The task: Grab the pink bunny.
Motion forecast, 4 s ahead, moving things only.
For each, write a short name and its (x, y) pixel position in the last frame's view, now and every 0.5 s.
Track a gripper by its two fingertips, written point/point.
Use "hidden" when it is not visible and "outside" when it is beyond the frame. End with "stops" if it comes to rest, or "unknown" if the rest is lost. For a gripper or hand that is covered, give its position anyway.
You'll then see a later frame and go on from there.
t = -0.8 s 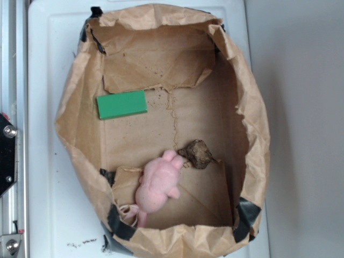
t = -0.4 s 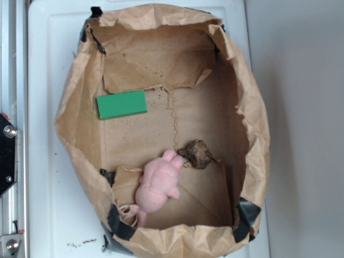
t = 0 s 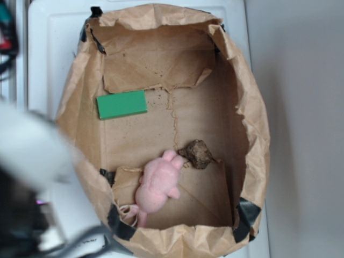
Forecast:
pink plush bunny: (157, 186) hidden (157, 186) (157, 186) (157, 186) hidden (157, 186) (156, 184) (153, 131)
black robot gripper: outside (111, 140)/(111, 203) (153, 99)/(153, 158) (148, 101)/(150, 154) (137, 140)/(138, 190) (154, 162)/(150, 207) (167, 173)/(157, 199) (172, 168)/(165, 193) (180, 105)/(185, 135)

